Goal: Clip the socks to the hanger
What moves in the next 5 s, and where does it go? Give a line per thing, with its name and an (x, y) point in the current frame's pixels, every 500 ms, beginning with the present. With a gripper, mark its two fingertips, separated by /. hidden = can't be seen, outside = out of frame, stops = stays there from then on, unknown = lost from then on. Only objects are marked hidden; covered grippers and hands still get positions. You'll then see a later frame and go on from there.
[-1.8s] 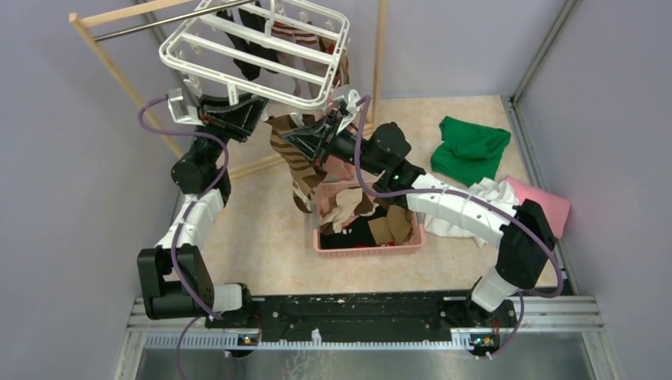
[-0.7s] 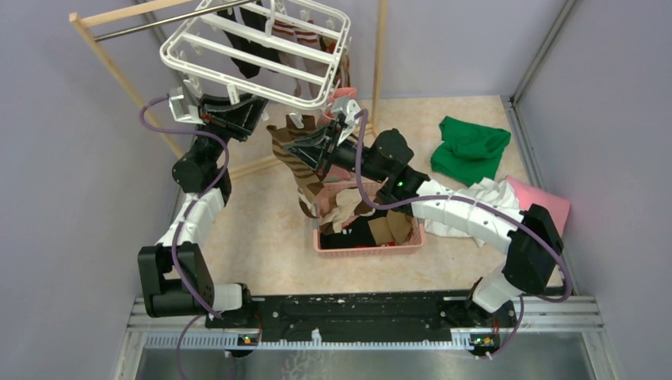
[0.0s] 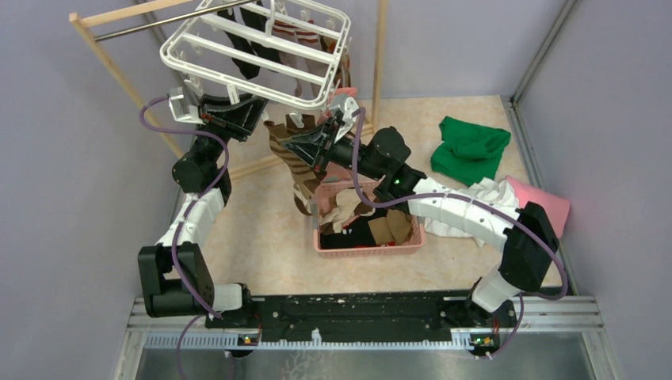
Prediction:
robot's left gripper: (263, 90)/(265, 93) (263, 90)/(265, 93) (264, 90)/(265, 93) (261, 89)/(263, 93) (260, 90)/(261, 94) (260, 90)/(262, 95) (261, 91)/(263, 95) (262, 91)/(264, 96) (265, 94)/(267, 99) (274, 98)/(274, 102) (274, 98)/(275, 102)
robot's right gripper: (280, 142)/(281, 141) (279, 139)/(280, 138) (279, 136)/(280, 135) (288, 159)/(288, 158) (286, 156)/(286, 155) (278, 149)/(279, 148) (274, 150)/(275, 149) (273, 144)/(273, 143) (269, 155)/(270, 153) (285, 157)/(285, 155) (283, 161)/(283, 159)

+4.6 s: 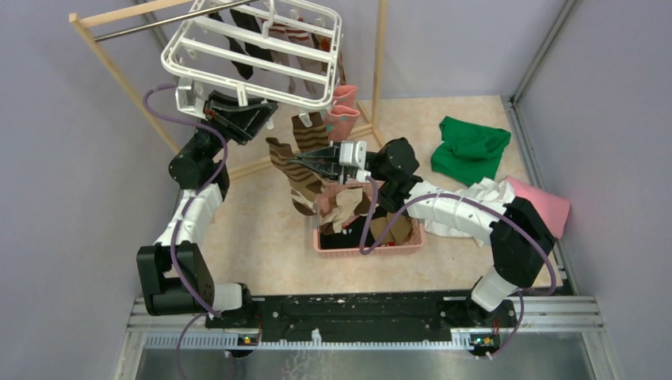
robot's right gripper: (285, 159)/(285, 157) (283, 160)/(283, 158) (281, 152)/(281, 151) (281, 150)/(281, 149) (281, 151)/(281, 150) (281, 151)/(281, 150) (281, 149)/(281, 147) (281, 149)/(281, 148) (282, 150)/(282, 149) (282, 148)/(282, 147) (282, 144)/(282, 143)

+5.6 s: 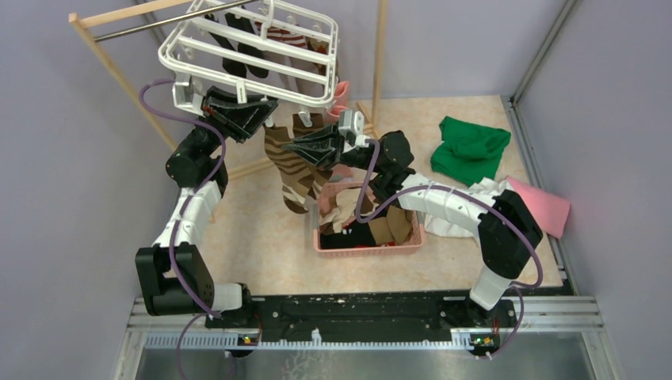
white clip hanger: (251, 47) (251, 47) (251, 47) (252, 47) (257, 45) (260, 45) (262, 44) stops
brown striped sock: (290, 168) (288, 165) (288, 162) (288, 159) (288, 158) (296, 156) (304, 154) (306, 150) (317, 148) (328, 145) (337, 137)
brown striped sock: (314, 155) (313, 155) (313, 155) (314, 154) (318, 153) (324, 153) (330, 152) (335, 154) (342, 150) (349, 146) (362, 141)
robot's left gripper: (274, 96)/(275, 101) (274, 96)/(275, 101) (275, 96)/(275, 101) (274, 94)/(275, 102) (272, 93)/(275, 116) (265, 122)/(279, 149) (265, 152)/(285, 170) (272, 175)/(278, 175) (306, 157)/(308, 157) (346, 142)/(347, 142) (375, 142)/(376, 143)
robot's right gripper: (281, 143)/(282, 142) (281, 138)/(281, 137) (280, 133)/(281, 132) (280, 130)/(280, 129) (281, 129)/(282, 128) (305, 146)/(309, 130) (347, 167)/(352, 141) (362, 199)/(367, 177) (368, 188)/(378, 170) (370, 179)/(381, 159) (367, 161)/(379, 142)

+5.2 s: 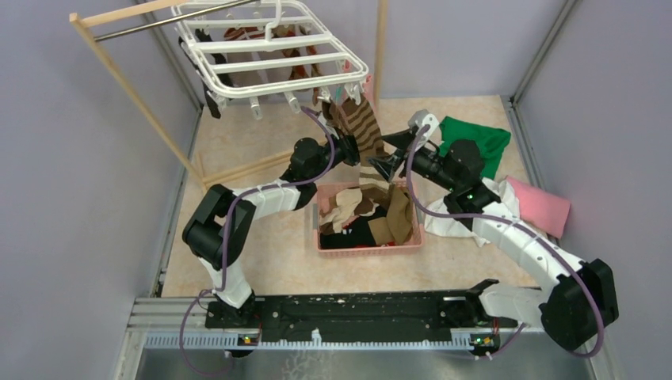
brown striped sock: (340, 134) (341, 131) (336, 134) (338, 132) (342, 130) (346, 127) (349, 125) (344, 142) (334, 144) (319, 148) (302, 153)
brown striped sock: (368, 140) (369, 139) (376, 122) (377, 113) (377, 105) (376, 100) (375, 109) (374, 117) (361, 130) (347, 144) (332, 149)
robot's left gripper: (375, 142)/(376, 142) (375, 143)/(377, 144) (363, 148)/(370, 150) (353, 168)/(362, 174) (341, 184)/(351, 192) (324, 185)/(338, 193) (318, 187)/(334, 194) (316, 187)/(332, 195) (314, 188)/(330, 197) (310, 190)/(328, 199) (304, 189)/(325, 202)
robot's right gripper: (367, 155)/(382, 136) (367, 141)/(378, 128) (381, 119)/(383, 117) (387, 92)/(389, 90) (380, 88)/(382, 87) (377, 95)/(381, 90) (375, 104)/(383, 95) (376, 107)/(384, 97) (385, 113)/(392, 101) (391, 135)/(397, 117) (392, 180)/(395, 157)

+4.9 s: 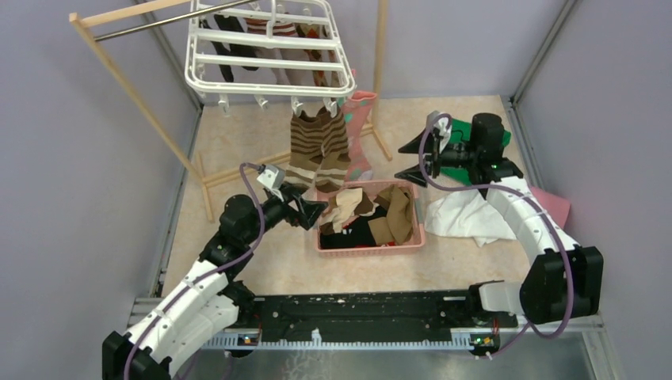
brown striped sock: (303, 153) (292, 150) (286, 152) (283, 150) (287, 152) (296, 151) (303, 150) (308, 148) stops
brown striped sock: (334, 149) (320, 153) (314, 155) (312, 153) (316, 155) (327, 148) (334, 149) (339, 146) stops
plain tan sock: (398, 213) (398, 213) (398, 213) (398, 213) (398, 213) (398, 213) (398, 213) (396, 211) (389, 207) (376, 213) (367, 215)
robot's left gripper: (305, 189)/(326, 202) (293, 199)/(312, 207) (290, 203)/(309, 210) (289, 202)/(309, 208) (289, 200)/(309, 207) (289, 199)/(308, 205) (288, 199)/(308, 205) (289, 199)/(308, 205) (293, 198)/(310, 206) (311, 210)/(321, 231) (323, 198)/(338, 226)
robot's right gripper: (394, 174)/(397, 151) (379, 216)/(377, 194) (381, 214)/(381, 199) (380, 211)/(381, 196) (383, 198)/(390, 191) (390, 192)/(396, 187) (391, 195)/(397, 190) (390, 191)/(391, 190) (381, 184)/(382, 183) (369, 198)/(369, 197) (361, 195)/(361, 194)

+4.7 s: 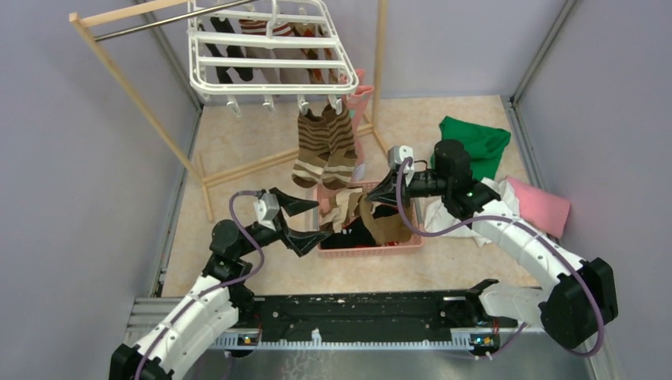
plain tan sock: (371, 215) (363, 214) (356, 213) (354, 216) (357, 221) (360, 223) (363, 221) (360, 219) (354, 216) (350, 211) (345, 209)
robot's left gripper: (319, 204)/(330, 231) (329, 197)/(343, 221) (342, 204)/(342, 204) (345, 210)/(345, 210) (348, 216)/(348, 216) (354, 218)/(354, 218) (354, 217)/(354, 217) (307, 203)/(322, 233) (314, 188)/(330, 219) (329, 174)/(342, 200) (338, 187)/(338, 187)
robot's right gripper: (365, 198)/(365, 197) (359, 194)/(359, 193) (359, 198)/(359, 197) (365, 210)/(363, 188) (355, 220)/(355, 194) (352, 227)/(360, 195) (358, 214)/(358, 213) (354, 222)/(354, 221) (349, 202)/(349, 202) stops

